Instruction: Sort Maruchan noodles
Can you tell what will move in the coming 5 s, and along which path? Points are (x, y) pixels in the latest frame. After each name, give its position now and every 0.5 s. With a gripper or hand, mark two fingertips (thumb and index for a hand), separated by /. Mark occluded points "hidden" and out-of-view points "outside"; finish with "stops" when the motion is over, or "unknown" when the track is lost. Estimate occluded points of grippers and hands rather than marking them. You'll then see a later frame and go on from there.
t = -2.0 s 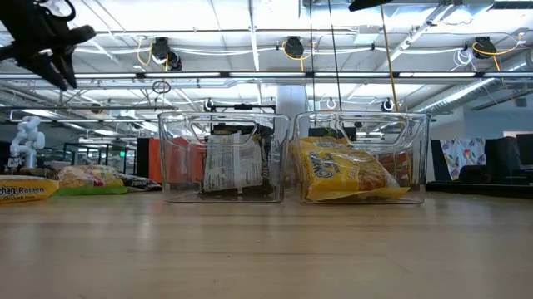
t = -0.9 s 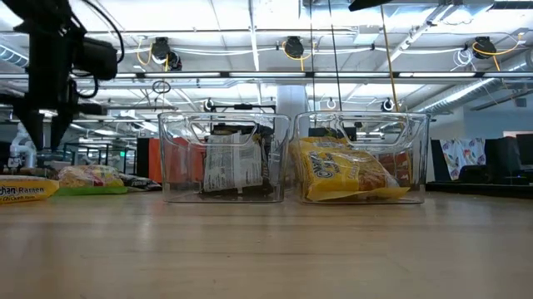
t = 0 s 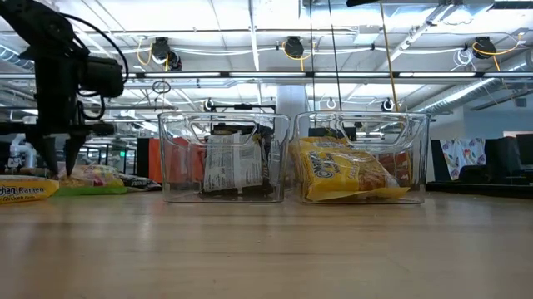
green and pink ramen packet: (92, 179) (102, 180) (100, 180) (100, 181) (105, 174) (117, 142) (145, 105) (186, 85) (231, 74) (253, 55) (257, 49)
robot's left gripper: (57, 175)/(69, 175) (68, 188)/(80, 188) (72, 191)/(73, 191) (83, 180)/(84, 180) (93, 160)/(93, 160) (113, 119)/(113, 119) (129, 85)/(129, 85) (176, 69)/(176, 69) (224, 59)/(224, 59) (240, 38)/(240, 38) (245, 28)/(245, 28)
robot's right gripper: (347, 4)/(347, 4) (347, 4)/(347, 4) (347, 4)/(347, 4) (347, 4)/(347, 4) (347, 4)/(347, 4) (347, 4)/(347, 4) (347, 4)/(347, 4) (347, 5)/(346, 6) (331, 25)/(331, 26) (321, 49)/(321, 49) (303, 60)/(303, 60)

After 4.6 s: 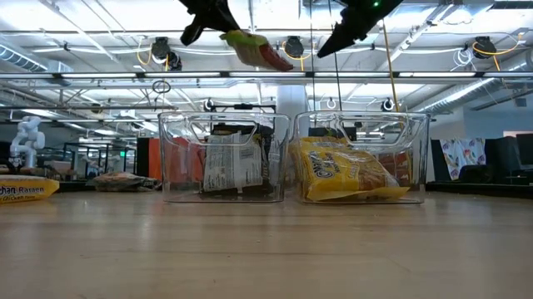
green and pink ramen packet: (257, 51) (257, 48) (258, 46) (259, 44) (259, 41) (258, 39) (257, 41) (258, 46) (258, 46) (260, 50) (264, 61)
robot's left gripper: (242, 35)/(242, 35) (245, 27)/(245, 27) (246, 26)/(246, 26) (247, 22)/(247, 22) (247, 22)/(247, 22) (247, 22)/(247, 22) (245, 26)/(245, 26) (240, 35)/(240, 34) (240, 35)/(241, 33) (240, 34)/(241, 33) (247, 53)/(252, 47)
robot's right gripper: (318, 55)/(318, 55) (302, 59)/(302, 59) (300, 56)/(300, 57) (290, 72)/(290, 72) (288, 65)/(287, 66) (285, 60)/(285, 61) (286, 62)/(286, 62) (294, 51)/(294, 51) stops

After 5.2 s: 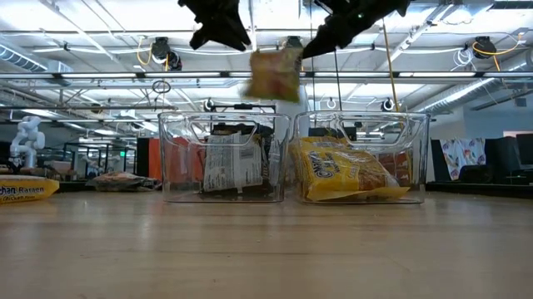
green and pink ramen packet: (274, 75) (288, 81) (294, 94) (291, 94) (288, 94) (286, 89) (270, 104) (270, 124) (276, 145) (289, 157) (290, 158)
robot's left gripper: (245, 48)/(249, 42) (237, 37)/(241, 31) (223, 47)/(227, 42) (205, 46)/(209, 43) (179, 18)/(183, 14) (159, 5)/(162, 0) (147, 13)/(149, 9) (144, 15)/(145, 12) (140, 18)/(141, 15) stops
robot's right gripper: (297, 56)/(297, 56) (298, 57)/(298, 57) (293, 66)/(293, 66) (282, 78)/(282, 78) (290, 70)/(290, 70) (295, 61)/(295, 61) (280, 81)/(280, 81) (276, 98)/(276, 98) (284, 116)/(284, 116) (296, 135)/(296, 135) (294, 124)/(294, 124)

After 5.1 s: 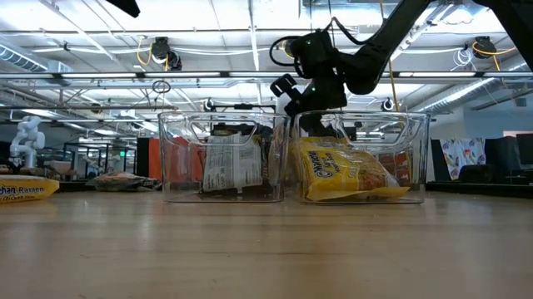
robot's left gripper: (139, 18)/(141, 15) (139, 18)/(140, 15) (135, 20)/(136, 18) (134, 21)/(135, 18) (134, 21)/(135, 18) (135, 22)/(136, 20) (173, 38)/(174, 38) (219, 80)/(220, 78) (250, 109)/(251, 103) (258, 103)/(259, 99) (261, 100)/(262, 97)
robot's right gripper: (293, 124)/(293, 124) (302, 121)/(302, 121) (309, 123)/(309, 123) (302, 126)/(302, 126) (300, 125)/(303, 127) (301, 126)/(303, 127) (302, 126)/(302, 126) (301, 123)/(301, 123) (300, 122)/(300, 122) (294, 121)/(294, 121) (297, 54)/(297, 54)

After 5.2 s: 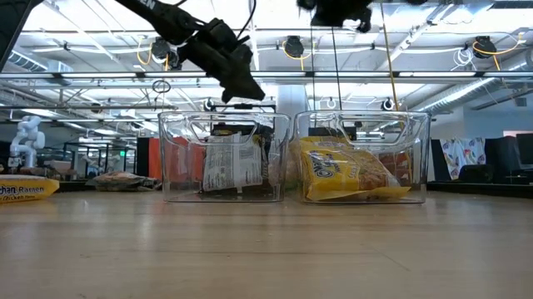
robot's left gripper: (265, 98)/(266, 95) (289, 88)/(291, 85) (302, 118)/(305, 116) (293, 128)/(294, 126) (301, 122)/(303, 122) (301, 122)/(302, 122) (306, 119)/(309, 118) (303, 134)/(307, 131) (303, 149)/(306, 149) (305, 148)/(308, 148) (306, 162)/(309, 161)
robot's right gripper: (311, 24)/(311, 24) outside outside outside outside outside outside outside outside stops

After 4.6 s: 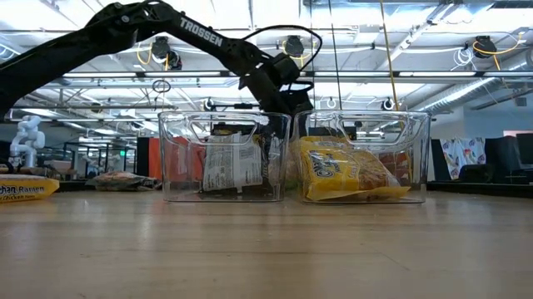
black box-shaped device: hidden hidden (267, 4) (278, 9) (289, 16) (292, 35) (240, 55) (238, 45) (233, 28) (228, 10) hidden
human hand: outside outside (208, 0)/(250, 30) (206, 0)/(260, 50) (200, 5)/(265, 75) (174, 28)/(247, 122) (92, 22)/(167, 131) (87, 8)/(171, 114) (109, 0)/(182, 63) (146, 0)/(193, 2) outside
robot's left gripper: (305, 148)/(308, 147) (303, 162)/(306, 162) (292, 158)/(295, 158) (298, 157)/(301, 157) (298, 157)/(300, 157) (294, 165)/(297, 165) (286, 169)/(289, 168) (286, 169)/(288, 168) (288, 169)/(288, 169) (287, 149)/(287, 149) (267, 109)/(268, 109)

